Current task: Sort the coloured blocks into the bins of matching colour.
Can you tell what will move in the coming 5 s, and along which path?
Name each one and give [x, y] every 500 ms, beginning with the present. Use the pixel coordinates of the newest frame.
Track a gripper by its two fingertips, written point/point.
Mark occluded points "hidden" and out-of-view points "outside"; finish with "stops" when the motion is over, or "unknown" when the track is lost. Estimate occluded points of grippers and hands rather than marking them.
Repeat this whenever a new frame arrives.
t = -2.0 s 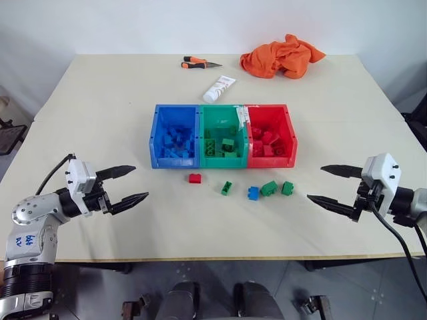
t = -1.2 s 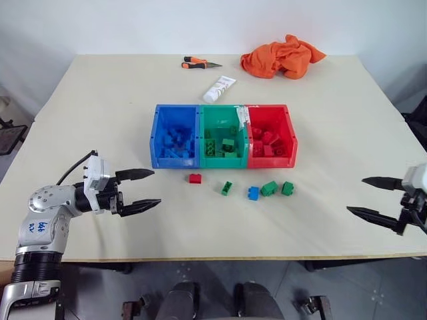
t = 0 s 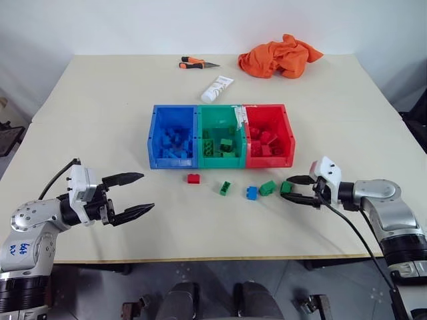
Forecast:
green square block: [286, 188] [279, 153] [246, 139] [229, 130] stops
large green block: [268, 188] [265, 187] [264, 187] [267, 187] [268, 187] [267, 187] [268, 189] [273, 165] [254, 147] [236, 139] [219, 131]
left gripper: [144, 175]/[155, 204] [143, 166]/[155, 196] [150, 164]/[162, 194] [153, 167]/[163, 197] [147, 182]/[152, 215] [149, 181]/[154, 214] [154, 178]/[160, 211] [153, 177]/[161, 211] [157, 176]/[164, 209] [160, 175]/[167, 207] [162, 173]/[169, 205]
right gripper: [286, 179]/[281, 195] [281, 147]/[272, 159] [252, 121]/[238, 141] [258, 124]/[244, 151] [315, 181]/[303, 208] [300, 177]/[291, 204] [267, 177]/[262, 197] [272, 159]/[264, 173] [280, 154]/[271, 174] [292, 166]/[284, 191] [305, 178]/[298, 207]

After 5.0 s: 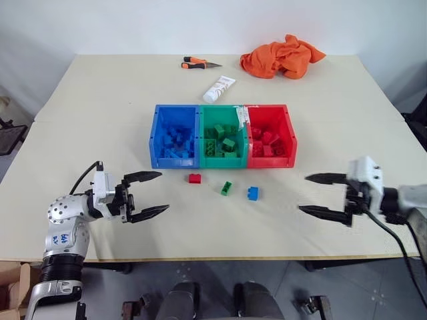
blue block: [254, 193] [254, 193] [254, 193] [251, 186] [200, 129] [169, 143] [172, 143] [177, 143] stops
narrow green block: [227, 188] [227, 188] [227, 188] [227, 188] [223, 189] [220, 189] [221, 189] [225, 188] [226, 188] [227, 187] [227, 177]
left gripper: [162, 173]/[169, 205] [163, 176]/[169, 209] [165, 179]/[170, 213] [158, 181]/[165, 213] [157, 177]/[165, 211] [159, 175]/[168, 209] [162, 173]/[171, 205] [163, 171]/[170, 203] [161, 170]/[169, 203] [159, 175]/[167, 208] [155, 176]/[165, 209]
right gripper: [305, 178]/[298, 207] [293, 182]/[286, 209] [258, 179]/[252, 205] [248, 180]/[244, 193] [202, 121]/[192, 137] [161, 104]/[149, 127] [202, 125]/[193, 151] [283, 181]/[278, 205] [257, 179]/[251, 201] [221, 174]/[215, 193] [224, 173]/[220, 187]

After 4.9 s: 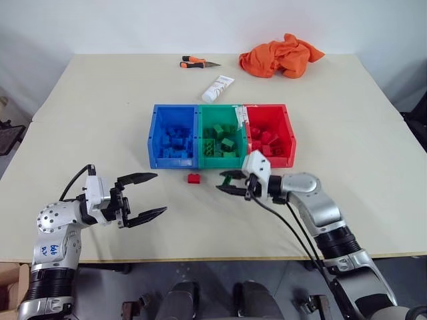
green square block: [229, 130] [227, 130] [226, 130] [227, 130] [233, 130] [238, 129] [236, 129] [234, 129] [236, 129] [237, 129] hidden
large green block: [218, 131] [216, 131] [215, 131] [217, 131] [223, 131] [228, 131] [226, 130] [225, 130] [226, 130] [228, 130] hidden
blue block: [177, 143] [176, 143] [175, 143] [177, 142] [182, 141] [188, 140] stops
narrow green block: [227, 181] [228, 163] [229, 145] [232, 134] [237, 134] [243, 135] [241, 134] [239, 134] [241, 134] [242, 134] hidden
red block: [193, 179] [192, 179] [191, 179] [193, 179] [198, 178] [202, 178] [206, 182] [209, 187] [210, 187] [219, 179] [240, 161]
left gripper: [158, 175]/[167, 208] [145, 182]/[157, 212] [131, 190]/[147, 215] [124, 196]/[143, 220] [159, 182]/[176, 204] [193, 168]/[209, 189] [202, 176]/[211, 189] [217, 172]/[224, 181] [213, 169]/[221, 182] [214, 163]/[223, 180] [239, 149]/[246, 163]
right gripper: [220, 173]/[216, 187] [243, 170]/[240, 191] [266, 167]/[264, 195] [282, 163]/[279, 194] [279, 161]/[272, 191] [275, 159]/[266, 189] [276, 158]/[265, 189] [283, 156]/[271, 186] [289, 154]/[275, 183] [295, 151]/[278, 179] [310, 148]/[289, 175]

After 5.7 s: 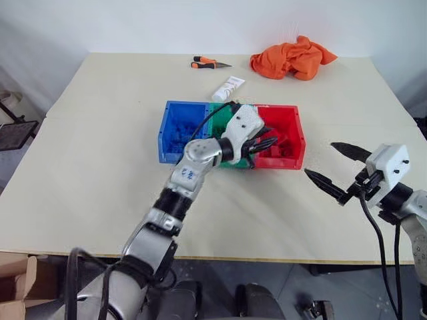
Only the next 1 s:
left gripper: [274, 129]/[278, 139] [275, 110]/[294, 131] [199, 172]/[205, 197]
right gripper: [330, 143]/[304, 169] [342, 142]/[311, 166] [318, 139]/[296, 167]

